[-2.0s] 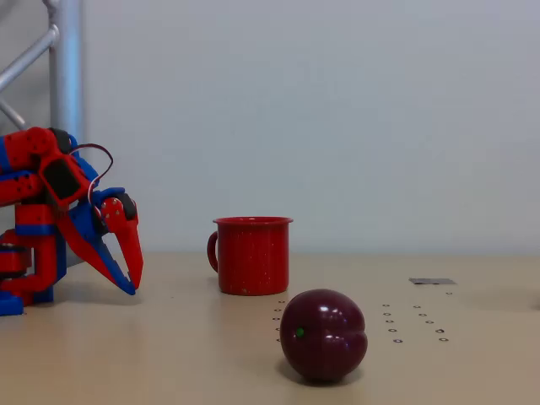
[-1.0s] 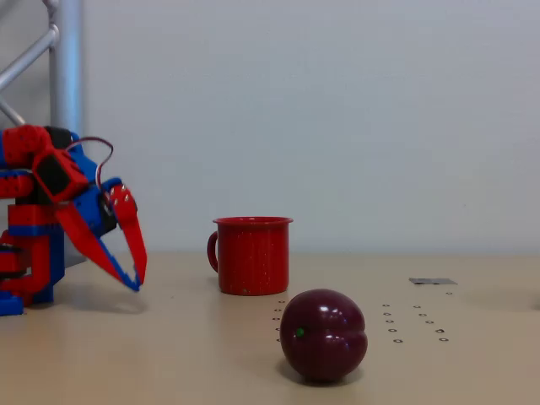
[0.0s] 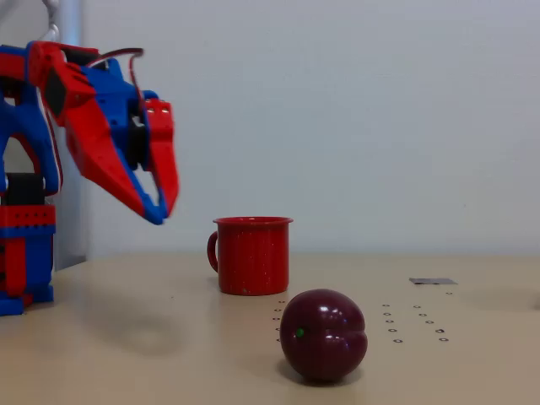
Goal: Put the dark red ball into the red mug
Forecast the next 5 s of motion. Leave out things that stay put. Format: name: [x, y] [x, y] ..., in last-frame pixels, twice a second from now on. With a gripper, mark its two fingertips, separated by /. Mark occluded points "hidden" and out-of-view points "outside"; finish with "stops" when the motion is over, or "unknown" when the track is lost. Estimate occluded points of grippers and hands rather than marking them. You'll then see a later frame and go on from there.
dark red ball: [323, 335] [323, 335] [323, 335] [323, 335] [323, 335] [323, 335] [323, 335] [323, 335] [333, 337] [359, 338] [384, 340]
gripper: [168, 222]/[168, 222] [208, 242]/[236, 238] [213, 271]/[303, 251] [278, 270]/[346, 254] [301, 306]/[363, 288] [308, 321]/[372, 303] [319, 333]/[381, 316] [325, 324]/[378, 320] [307, 349]/[364, 337] [316, 361]/[366, 343] [316, 386]/[347, 373]

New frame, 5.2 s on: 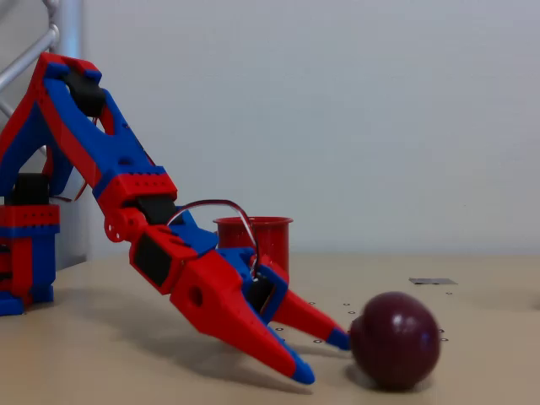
dark red ball: [395, 341] [452, 326] [496, 314] [492, 314] [487, 315] [457, 311] [421, 308] [430, 311] [439, 314] stops
gripper: [313, 383]/[359, 361] [359, 326]/[403, 310] [414, 253]/[447, 233] [419, 293]/[463, 249] [442, 280]/[451, 245] [446, 270]/[454, 242] [458, 288]/[464, 260] [459, 310]/[470, 279] [462, 326]/[473, 294] [461, 343]/[471, 310] [464, 343]/[471, 315]

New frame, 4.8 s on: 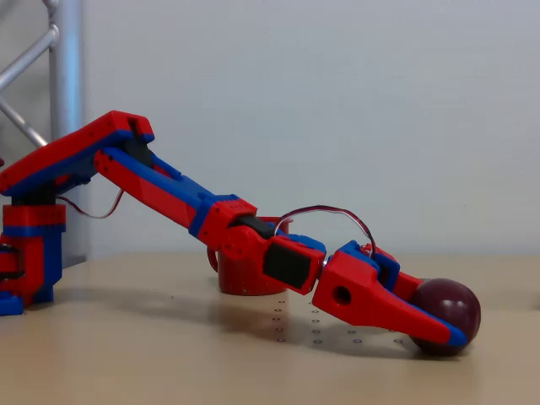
dark red ball: [444, 316] [441, 313] [402, 241] [327, 163] [266, 157] [233, 188] [232, 197] [246, 206] hidden hidden hidden
gripper: [465, 341]/[472, 313] [455, 347]/[468, 312] [411, 268]/[436, 237] [329, 199]/[360, 178] [261, 179]/[293, 162] [226, 211]/[258, 199] [220, 219]/[251, 205] [238, 234]/[266, 219] [266, 219]/[291, 197] [245, 144]/[246, 143] [196, 216]/[196, 216]

